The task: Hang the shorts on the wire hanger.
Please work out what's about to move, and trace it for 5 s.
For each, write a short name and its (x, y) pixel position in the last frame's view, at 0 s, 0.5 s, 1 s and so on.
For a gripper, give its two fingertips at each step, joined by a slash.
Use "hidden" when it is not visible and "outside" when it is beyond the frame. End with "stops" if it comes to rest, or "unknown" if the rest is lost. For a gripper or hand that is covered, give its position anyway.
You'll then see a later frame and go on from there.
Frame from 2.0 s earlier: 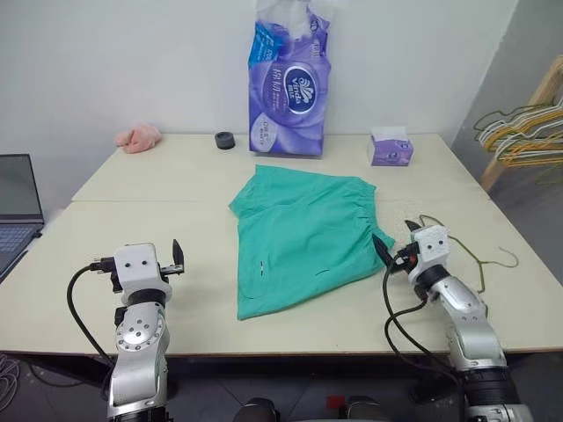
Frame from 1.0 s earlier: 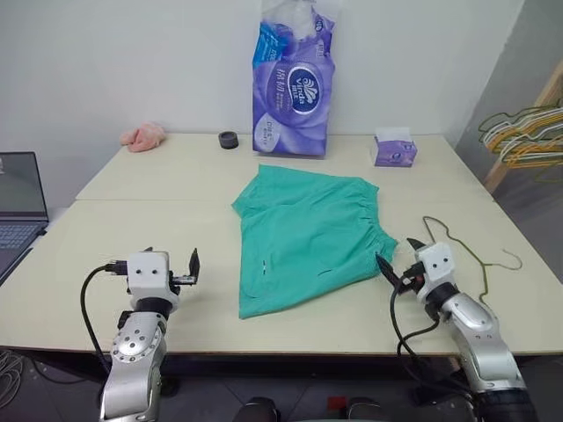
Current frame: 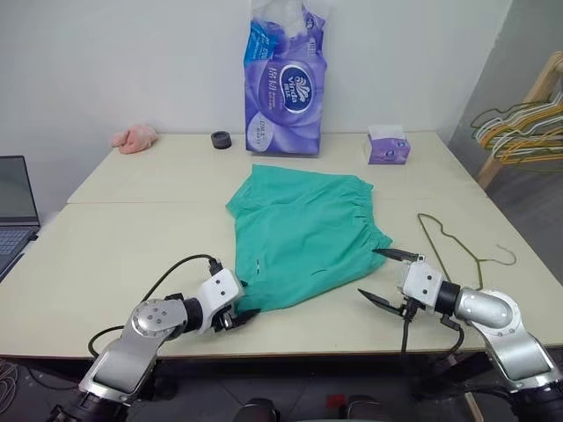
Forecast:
green shorts: (300, 234) (291, 239) (281, 246) (275, 264) (271, 281) (267, 284) (262, 287) (261, 288) (260, 288) stops
olive green wire hanger: (461, 259) (457, 257) (453, 255) (453, 255) (455, 256) (450, 254) (446, 254) (441, 249) (400, 213) (332, 217) (318, 220)
left gripper: (247, 283)/(261, 309) (233, 302)/(241, 315) (217, 327)/(220, 331) (214, 342)/(216, 355) (225, 335)/(229, 362) (258, 281)/(267, 310) (274, 269)/(284, 300) (268, 258)/(280, 288) (237, 221)/(260, 246) (249, 243)/(265, 266) (258, 256)/(268, 271)
right gripper: (357, 288)/(372, 251) (354, 283)/(360, 260) (349, 279)/(347, 275) (357, 304)/(353, 285) (363, 312)/(362, 273) (448, 278)/(463, 260) (463, 264)/(485, 255) (462, 250)/(467, 246) (413, 206)/(415, 202) (346, 201)/(346, 197) (333, 215)/(333, 205)

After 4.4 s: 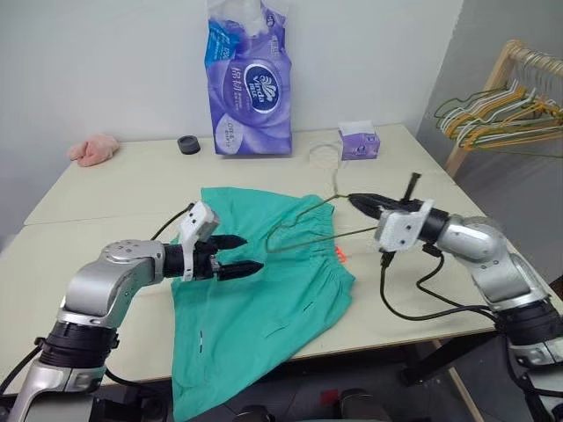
olive green wire hanger: (335, 216) (321, 219) (307, 222) (304, 234) (316, 244) (327, 253) (340, 269) (407, 249) (396, 256) (382, 251) (360, 234)
left gripper: (247, 241)/(264, 266) (256, 254)/(267, 270) (266, 267)/(271, 274) (264, 272)/(267, 277) (268, 271)/(270, 276) (273, 273)/(276, 278) (282, 254)/(287, 275) (219, 230)/(232, 244) (238, 275)/(245, 296) (243, 271)/(250, 293) (248, 267)/(256, 289)
right gripper: (348, 199)/(348, 195) (336, 212)/(336, 204) (323, 225)/(323, 212) (345, 241)/(350, 209) (355, 263)/(359, 223) (352, 273)/(353, 255) (365, 281)/(366, 278) (416, 289)/(417, 286) (397, 299)/(398, 296) (385, 295)/(387, 291) (362, 275)/(364, 272)

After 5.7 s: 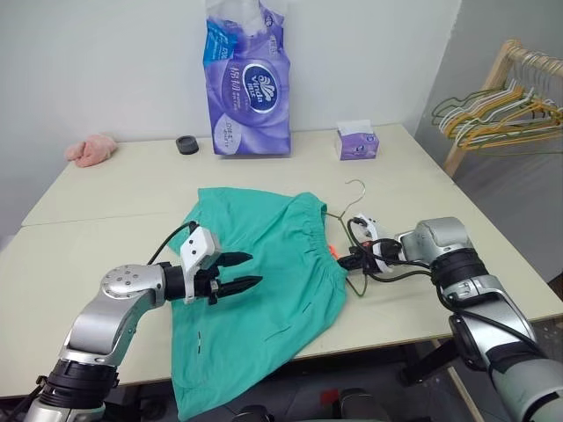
green shorts: (254, 289) (246, 289) (238, 289) (237, 292) (237, 295) (237, 296) (235, 293) (236, 292) (242, 288) (271, 289) (277, 288)
olive green wire hanger: (334, 229) (317, 222) (297, 218) (292, 223) (296, 227) (298, 224) (283, 207) (283, 204) (281, 203) (281, 221) (280, 219)
left gripper: (253, 256)/(263, 278) (237, 226)/(248, 253) (217, 191)/(230, 226) (227, 206)/(235, 236) (242, 228)/(246, 241) (253, 239)/(255, 242) (244, 227)/(245, 230) (243, 225)/(244, 228) (241, 226)/(243, 229) (235, 246)/(237, 249) (236, 244)/(238, 247)
right gripper: (336, 263)/(338, 259) (322, 251)/(324, 248) (311, 241)/(313, 238) (310, 241)/(311, 237) (316, 245)/(317, 238) (331, 258)/(333, 237) (341, 285)/(356, 254) (315, 281)/(334, 264) (328, 265)/(330, 262) (351, 246)/(353, 242) (357, 242)/(359, 239)

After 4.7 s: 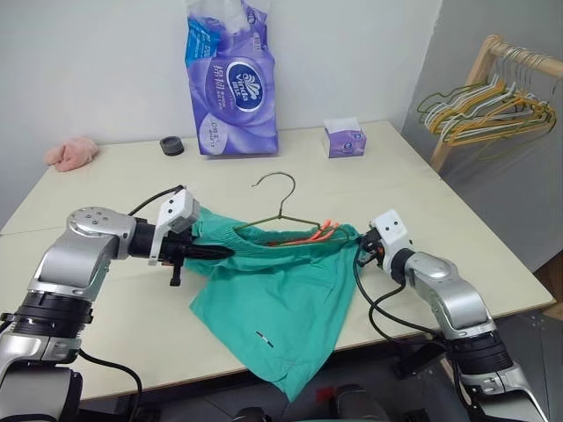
green shorts: (277, 290) (276, 287) (279, 288) (283, 282) (294, 286) (296, 286) (295, 287) (296, 288) (303, 292) (308, 293) (313, 293)
olive green wire hanger: (281, 227) (280, 214) (278, 225) (278, 236) (292, 241) (296, 241) (301, 240) (304, 241) (314, 242) (318, 243) (320, 243)
left gripper: (233, 251)/(235, 254) (238, 239)/(239, 243) (231, 248)/(233, 251) (231, 257)/(232, 260) (246, 257)/(248, 260) (252, 258)/(253, 260) (257, 258)/(259, 260) (259, 257)/(260, 259) (243, 238)/(249, 254) (251, 245)/(255, 254) (257, 249)/(259, 253)
right gripper: (356, 241)/(358, 237) (358, 244)/(360, 240) (357, 244)/(359, 240) (362, 228)/(364, 224) (329, 245)/(333, 234) (349, 262)/(359, 229) (333, 258)/(338, 240) (338, 258)/(340, 254) (347, 267)/(349, 264) (355, 267)/(356, 263) (359, 267)/(361, 264)

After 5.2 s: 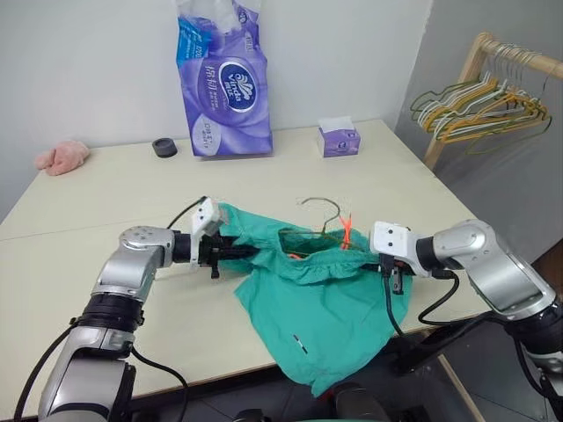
green shorts: (315, 292) (314, 293) (315, 293) (318, 292) (321, 291) (340, 295) (444, 264) (519, 220) (527, 219) (531, 229) (533, 225)
olive green wire hanger: (321, 243) (320, 245) (321, 245) (329, 247) (335, 246) (374, 230) (521, 207) hidden hidden hidden hidden
left gripper: (258, 248)/(259, 252) (243, 239)/(253, 263) (254, 251)/(256, 255) (254, 251)/(256, 254) (258, 251)/(259, 254) (265, 223)/(271, 244) (375, 229)/(377, 257) (462, 199)/(470, 232) (490, 162)/(499, 199) (516, 134)/(526, 172) (513, 137)/(523, 174)
right gripper: (361, 267)/(362, 265) (361, 271)/(362, 268) (362, 272)/(363, 269) (369, 276)/(371, 273) (374, 277)/(376, 274) (398, 287)/(400, 283) (508, 269)/(508, 266) outside outside outside outside

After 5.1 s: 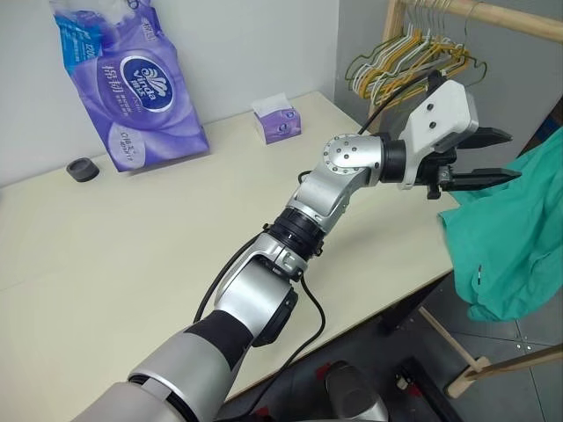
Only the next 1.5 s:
green shorts: (533, 224) (539, 260) (545, 305) (554, 347)
left gripper: (513, 137)/(523, 174) (412, 165)/(419, 196) (287, 199)/(289, 224) (202, 229)/(204, 250)

